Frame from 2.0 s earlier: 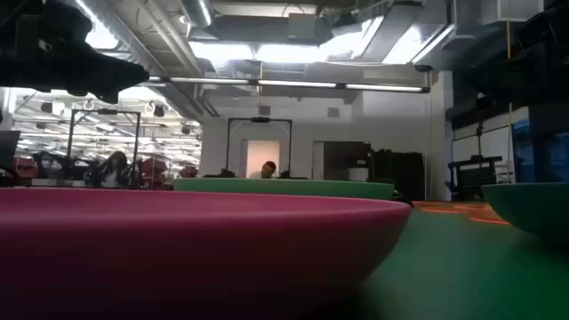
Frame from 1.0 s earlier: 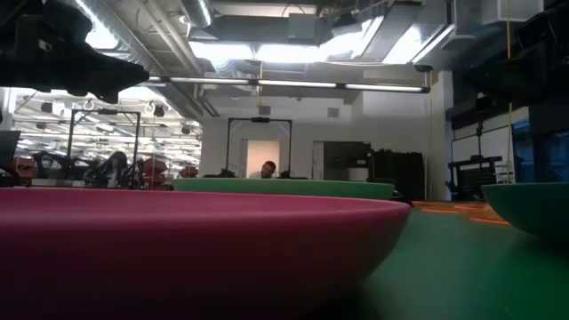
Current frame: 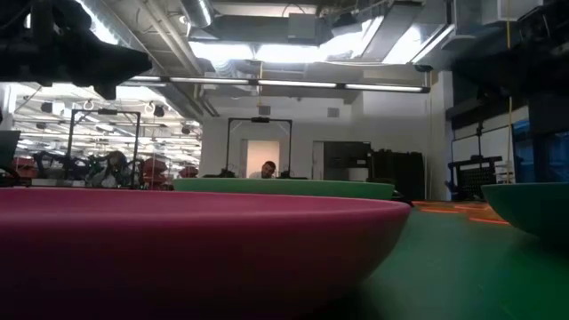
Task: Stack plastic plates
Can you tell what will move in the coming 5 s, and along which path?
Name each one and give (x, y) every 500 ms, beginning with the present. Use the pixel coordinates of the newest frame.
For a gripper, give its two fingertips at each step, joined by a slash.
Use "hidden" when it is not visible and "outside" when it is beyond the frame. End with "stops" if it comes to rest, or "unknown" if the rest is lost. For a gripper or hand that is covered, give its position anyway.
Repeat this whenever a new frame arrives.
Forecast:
dark teal plate: (539, 210) (539, 210) (539, 210) (539, 210) (539, 210) (539, 210) (538, 208) (536, 206) (533, 208) (527, 186) (471, 163)
robot's left gripper: (151, 63)/(147, 58) (157, 64)/(154, 59) (166, 25)/(164, 20) (186, 27)/(185, 23) (190, 35)/(188, 30) (189, 36)/(187, 30) (191, 43)/(188, 36) stops
robot's right gripper: (457, 57)/(455, 58) (458, 41)/(456, 44) (453, 51)/(448, 59) (441, 54)/(431, 68) (418, 45)/(404, 63) (467, 63)/(438, 84) (522, 134)/(481, 146) (542, 215)/(501, 211) (525, 218)/(522, 218) (514, 184)/(513, 184) (460, 122)/(460, 122)

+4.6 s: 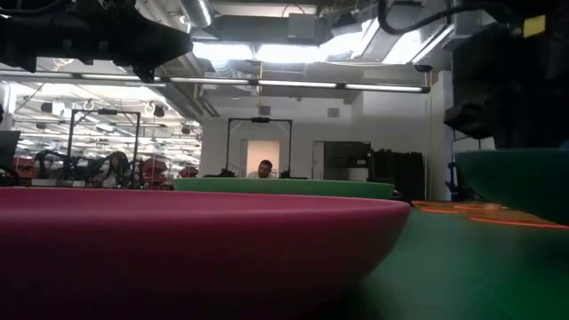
dark teal plate: (526, 180) (458, 158) (389, 136) (320, 114) (311, 140) (302, 166) (296, 182) stops
pink plate: (187, 252) (187, 252) (187, 252) (187, 252) (187, 252) (187, 252) (187, 252) (187, 252) (187, 252) (187, 252) (157, 250)
light green plate: (284, 198) (284, 198) (284, 198) (284, 198) (289, 199) (294, 199) stops
robot's left gripper: (192, 45)/(190, 39) (192, 44)/(190, 38) (192, 41)/(190, 35) (187, 30)/(181, 23) (194, 35)/(189, 28) (194, 34)/(189, 27) (194, 38)/(189, 32) (203, 74)/(196, 68) (133, 138)/(127, 125) (118, 191)/(113, 181) (119, 225)/(113, 217)
robot's right gripper: (506, 173)/(506, 173) (447, 105)/(446, 105) (377, 88)/(377, 88) (334, 98)/(334, 98) (311, 131)/(311, 131) (310, 145)/(312, 148) (316, 113)/(317, 119) (328, 84)/(319, 90) (328, 90)/(318, 96) (317, 125)/(310, 129) (320, 138)/(312, 141)

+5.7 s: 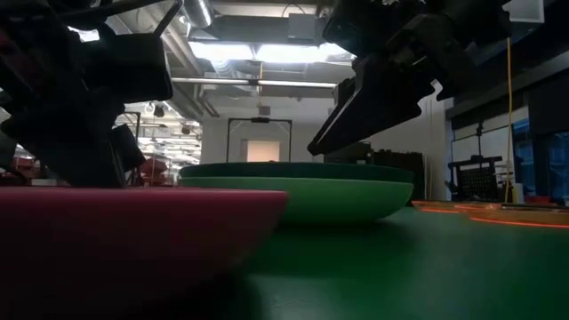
pink plate: (116, 247) (138, 88) (230, 50) (314, 112) (293, 157) (293, 172) hidden hidden hidden hidden hidden
robot's left gripper: (125, 217)/(124, 217) (188, 108)/(188, 107) (284, 70)/(284, 70) (283, 119)/(283, 118) (269, 146)/(270, 146) (269, 146)/(271, 142) (268, 105)/(270, 99) (250, 74)/(245, 65) (113, 122)/(101, 116) (39, 148)/(18, 144) (46, 127)/(25, 119)
robot's right gripper: (321, 139)/(313, 142) (361, 97)/(349, 106) (413, 61)/(399, 68) (421, 103)/(412, 102) (417, 108)/(410, 107) (415, 107)/(409, 106) (414, 106)/(408, 105) (409, 101)/(404, 100) (402, 89)/(395, 92) stops

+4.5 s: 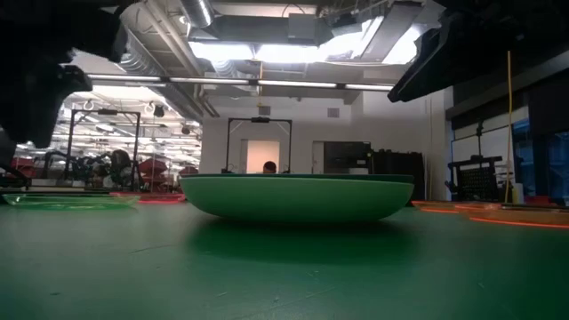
gray plate: hidden hidden hidden hidden hidden hidden (7, 165) (64, 87) (202, 76) (274, 139) (280, 168)
robot's left gripper: (39, 148)/(18, 144) (46, 127)/(25, 119) (8, 171)/outside outside outside outside outside (53, 96)/(51, 95) (208, 79)/(209, 78) (245, 148)/(246, 148) (247, 160)/(249, 160)
robot's right gripper: (401, 88)/(392, 90) (402, 88)/(393, 91) (397, 85)/(390, 88) (394, 83)/(386, 87) (392, 91)/(384, 94) (391, 101)/(383, 101) (392, 97)/(383, 98) (437, 31)/(418, 43) (461, 54)/(441, 63) stops

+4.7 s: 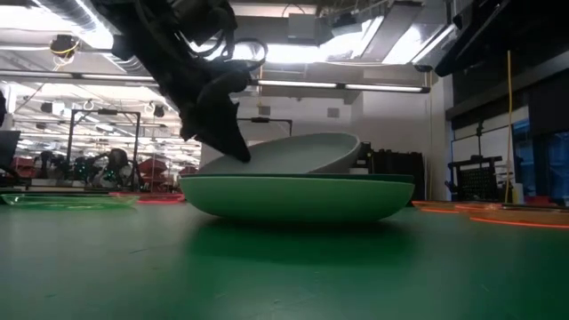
gray plate: (277, 164) (282, 171) (287, 178) (289, 180) (289, 180) (289, 180) (289, 180) (289, 180) hidden hidden hidden
translucent orange plate: (528, 216) (528, 216) (528, 216) (528, 216) (527, 215) (481, 186) (405, 138) (333, 124) (311, 143) hidden hidden
robot's left gripper: (247, 160)/(248, 160) (247, 157)/(251, 156) (244, 98)/(241, 97) (221, 46)/(211, 40) outside outside outside outside outside outside (204, 26)/(196, 18)
robot's right gripper: (460, 53)/(442, 63) (465, 68)/(448, 75) (519, 148)/(504, 147) (527, 201)/(515, 192) (529, 216)/(519, 207) (520, 202)/(519, 201) (442, 110)/(442, 110) (350, 98)/(349, 98) (322, 138)/(322, 138) (324, 139)/(322, 138) (324, 118)/(317, 118)

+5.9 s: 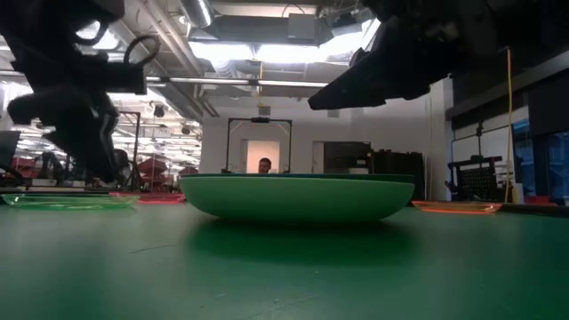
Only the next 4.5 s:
translucent green plate: (71, 201) (71, 201) (99, 199) (126, 180) (160, 155) (226, 124) (266, 151) hidden hidden hidden
robot's left gripper: (116, 178)/(112, 181) (109, 203)/(106, 210) (108, 207)/(107, 209) (113, 202)/(113, 202) (156, 146)/(156, 146) (204, 101)/(204, 101) (251, 147)/(251, 147) (257, 150)/(253, 151) (222, 97)/(207, 95) (191, 53)/(178, 46)
robot's right gripper: (319, 88)/(313, 95) (320, 89)/(313, 96) (320, 90)/(314, 96) (310, 111)/(306, 114) (305, 110)/(302, 113) (323, 77)/(322, 77) (364, 63)/(360, 60) (378, 91)/(373, 85) (407, 119)/(407, 114) (435, 171)/(438, 165)

